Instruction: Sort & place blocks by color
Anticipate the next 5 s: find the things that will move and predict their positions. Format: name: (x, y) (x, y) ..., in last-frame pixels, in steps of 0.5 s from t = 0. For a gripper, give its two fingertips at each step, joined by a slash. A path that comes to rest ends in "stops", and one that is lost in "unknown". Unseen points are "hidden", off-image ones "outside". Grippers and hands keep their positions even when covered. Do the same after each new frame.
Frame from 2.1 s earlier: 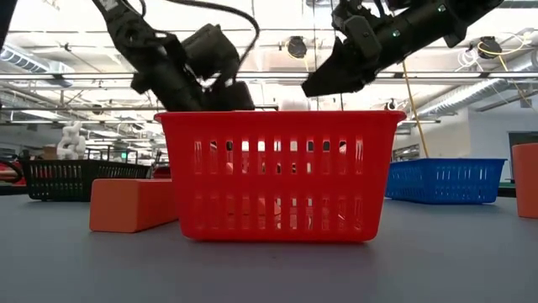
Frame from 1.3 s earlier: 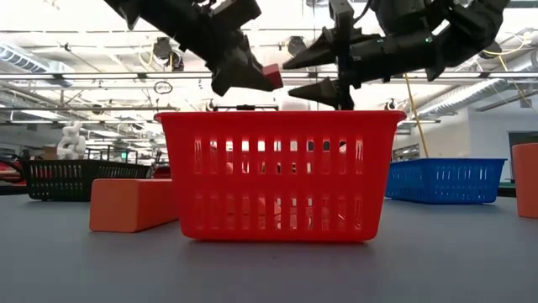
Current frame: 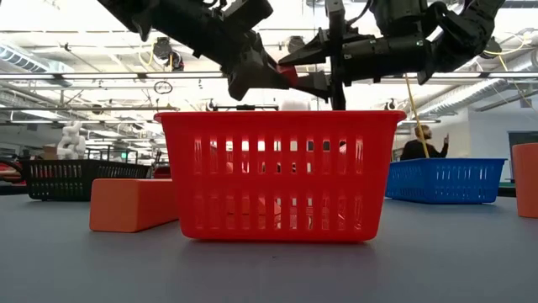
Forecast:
small red block: (288, 77) (291, 95) (323, 98) (401, 122) (412, 152) (440, 193) stops
robot's left gripper: (289, 71)/(292, 78) (285, 52)/(298, 65) (272, 62)/(289, 72) (275, 57)/(290, 63) (297, 68)/(309, 50) (297, 80)/(309, 61) (295, 82)/(307, 66) (290, 92)/(302, 78) (288, 96)/(300, 83) stops
robot's right gripper: (281, 79)/(285, 94) (282, 88)/(285, 99) (314, 91)/(317, 99) (387, 117)/(391, 121) (400, 139)/(406, 143) (395, 136)/(401, 140) (382, 122)/(389, 123) (379, 135)/(387, 134) (397, 155)/(405, 153) (406, 165)/(415, 163) (401, 182)/(413, 178)

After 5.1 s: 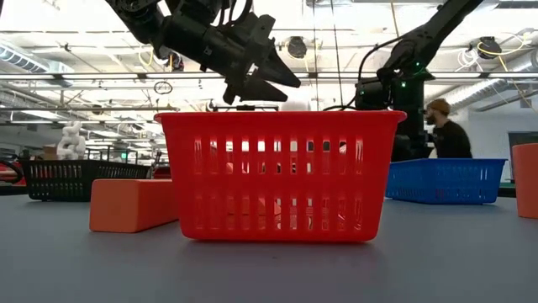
green block: hidden hidden hidden hidden (346, 66) hidden (338, 18) (340, 18) (336, 20) (330, 19) (330, 20)
robot's left gripper: (288, 97)/(300, 84) (289, 96)/(300, 84) (287, 100)/(298, 88) (287, 100)/(298, 90) (287, 98)/(298, 90) (286, 100)/(296, 93) (294, 82)/(304, 75) (301, 35)/(306, 49) (302, 24)/(305, 45) (312, 2)/(316, 21) (312, 5)/(317, 24)
robot's right gripper: (402, 182)/(413, 179) (410, 194)/(419, 190) (410, 191)/(413, 189) (373, 134)/(376, 136) (333, 37)/(331, 50) outside (330, 3)/(325, 15) (333, 13)/(329, 26) (327, 22)/(324, 38) (322, 10)/(318, 27) (322, 13)/(317, 30)

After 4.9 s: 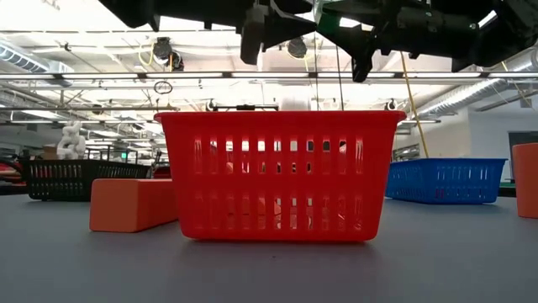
green block: (330, 19) (330, 21) (327, 22) (324, 23) (323, 23) (320, 21) (305, 9) (283, 4) (275, 7) (275, 11) (272, 15)
robot's left gripper: (312, 7)/(316, 25) (318, 6)/(324, 25) (339, 9)/(346, 28) (330, 21)/(338, 41) (333, 22)/(337, 33) (331, 22)/(336, 33) (312, 16)/(318, 26) (275, 5)/(283, 12) (276, 14)/(285, 18) (277, 18)/(285, 23) (273, 14)/(281, 19)
robot's right gripper: (322, 11)/(318, 27) (322, 14)/(317, 30) (318, 22)/(314, 39) (320, 17)/(315, 34) (320, 20)/(315, 37) stops

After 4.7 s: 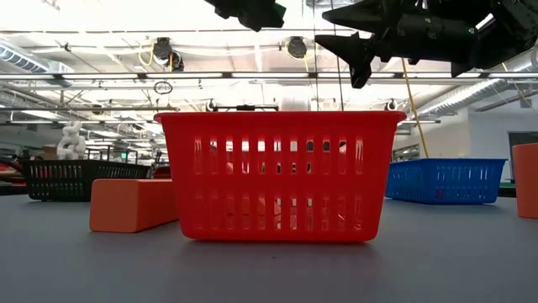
green block: (273, 13) (271, 17) (271, 13) (230, 52) (184, 87) hidden hidden hidden hidden hidden hidden
robot's left gripper: (275, 17)/(283, 22) (272, 20)/(280, 24) (272, 20)/(280, 23) (232, 60)/(238, 63) (181, 96)/(186, 102) (141, 109)/(149, 114) (106, 129)/(117, 134) (100, 139)/(119, 149) (103, 132)/(125, 146) (172, 94)/(191, 96) (231, 64)/(244, 61)

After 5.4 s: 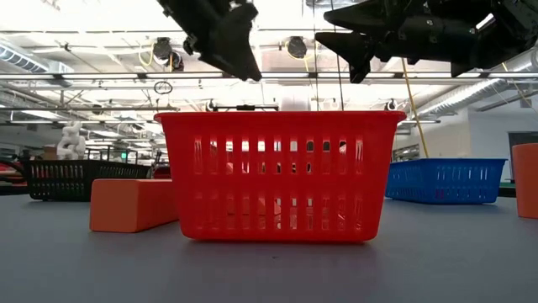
robot's left gripper: (249, 79)/(261, 80) (260, 116)/(270, 117) (276, 103)/(284, 99) (267, 116)/(275, 112) (283, 154)/(289, 153) (279, 176)/(285, 175) (272, 177)/(278, 177) (270, 175)/(275, 175) (275, 114)/(280, 111) (242, 104)/(245, 98) (243, 102)/(244, 95)
robot's right gripper: (323, 19)/(316, 36) (323, 29)/(317, 46) (322, 57)/(319, 70) (316, 55)/(315, 67) (317, 62)/(315, 72) (317, 67)/(316, 78) (317, 65)/(316, 76) (319, 78)/(318, 87) (327, 110)/(327, 117) (312, 110)/(315, 110) (288, 141)/(287, 140)

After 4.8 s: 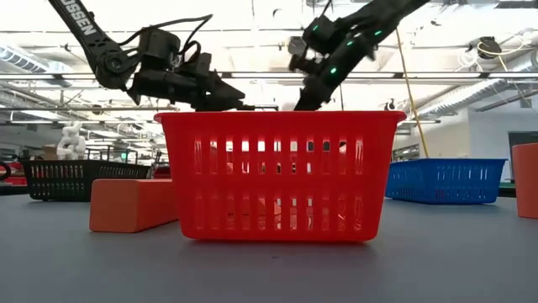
long red block: hidden hidden hidden hidden hidden hidden (387, 109) (434, 139) hidden hidden hidden
robot's left gripper: (244, 102)/(246, 96) (233, 103)/(234, 95) (233, 91)/(232, 83) (238, 91)/(236, 82) (238, 93)/(237, 84) (235, 104)/(236, 96) (224, 113)/(226, 106) (226, 112)/(227, 105) (234, 108)/(235, 101) (241, 95)/(237, 87) (264, 83)/(261, 72)
robot's right gripper: (290, 123)/(291, 122) (291, 158)/(290, 152) (292, 181)/(291, 177) (289, 192)/(289, 188) (289, 191)/(289, 190) (317, 137)/(318, 137) (394, 109)/(395, 109) (453, 144)/(455, 144) (446, 148)/(455, 151) (455, 102)/(452, 117) (524, 86)/(503, 105)

